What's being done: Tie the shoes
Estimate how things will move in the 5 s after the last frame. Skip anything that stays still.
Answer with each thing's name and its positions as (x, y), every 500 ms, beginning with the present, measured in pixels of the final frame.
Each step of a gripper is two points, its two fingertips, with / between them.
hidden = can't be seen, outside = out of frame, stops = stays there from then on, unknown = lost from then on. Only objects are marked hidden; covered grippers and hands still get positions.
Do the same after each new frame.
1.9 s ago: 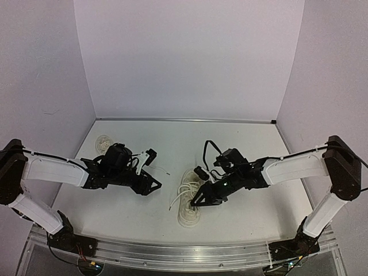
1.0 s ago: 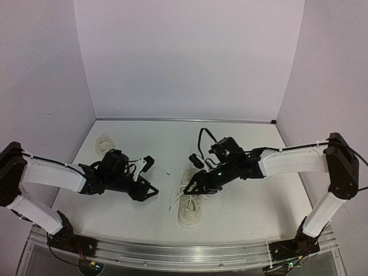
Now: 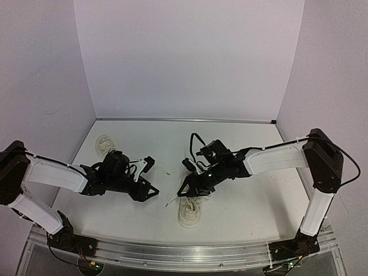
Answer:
left gripper: (158, 194)/(159, 191) (159, 198)/(160, 195) (162, 204)/(164, 201) (164, 203)/(165, 200) (164, 205)/(166, 202) (170, 209)/(171, 207) (173, 209)/(174, 207) (174, 206)/(175, 204) (176, 209)/(177, 206) (188, 208)/(189, 206) (200, 208)/(201, 205)
right gripper: (178, 197)/(177, 193) (177, 189)/(176, 186) (185, 198)/(184, 194) (179, 201)/(178, 198) (170, 192)/(170, 188) (173, 185)/(173, 182) (185, 181)/(184, 177) (190, 183)/(189, 180) (191, 184)/(190, 180) (196, 183)/(194, 180) (200, 183)/(199, 179)

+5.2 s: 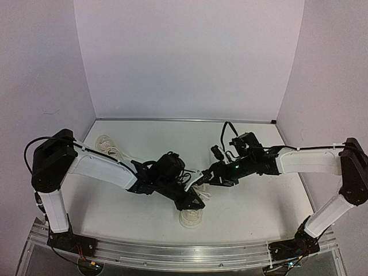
left gripper: (204, 208)/(205, 205) (201, 203)/(203, 200) (186, 200)/(188, 198) (178, 206)/(179, 204) (175, 205)/(176, 203) (173, 198)/(175, 195) (172, 197)/(174, 194) (172, 197)/(173, 195) (172, 195)/(174, 193) (174, 194)/(175, 191) (176, 195)/(177, 192)
right gripper: (202, 182)/(201, 179) (203, 189)/(202, 185) (203, 201)/(202, 198) (205, 209)/(204, 205) (209, 209)/(207, 207) (212, 195)/(210, 193) (211, 195)/(210, 192) (209, 200)/(208, 197) stops

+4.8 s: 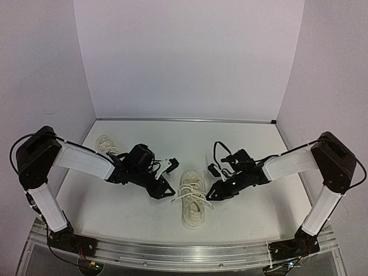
left gripper: (174, 195)/(175, 193) (179, 195)/(180, 192) (179, 192)/(180, 190) (175, 190)/(176, 188) (171, 191)/(172, 189) (171, 191)/(172, 189) (171, 191)/(172, 189) (171, 190)/(172, 188) (170, 188)/(171, 186) (169, 186)/(169, 184) (168, 186)/(169, 184)
right gripper: (207, 201)/(206, 197) (207, 201)/(206, 198) (209, 199)/(208, 196) (211, 197)/(210, 194) (212, 194)/(210, 191) (208, 197)/(208, 195) (206, 196)/(204, 192) (207, 196)/(206, 193) (213, 192)/(212, 189) (215, 192)/(214, 190) (216, 193)/(215, 191)

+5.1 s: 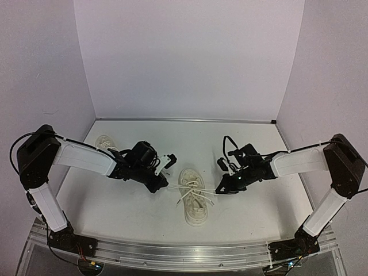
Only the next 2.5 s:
left gripper: (168, 186)/(168, 184) (167, 185)/(168, 183) (167, 184)/(167, 182) (168, 187)/(169, 185) (163, 187)/(164, 184) (156, 185)/(156, 182)
right gripper: (216, 194)/(215, 191) (217, 193)/(216, 191) (218, 193)/(218, 190) (216, 193)/(215, 190) (218, 191)/(217, 188) (223, 189)/(222, 185)

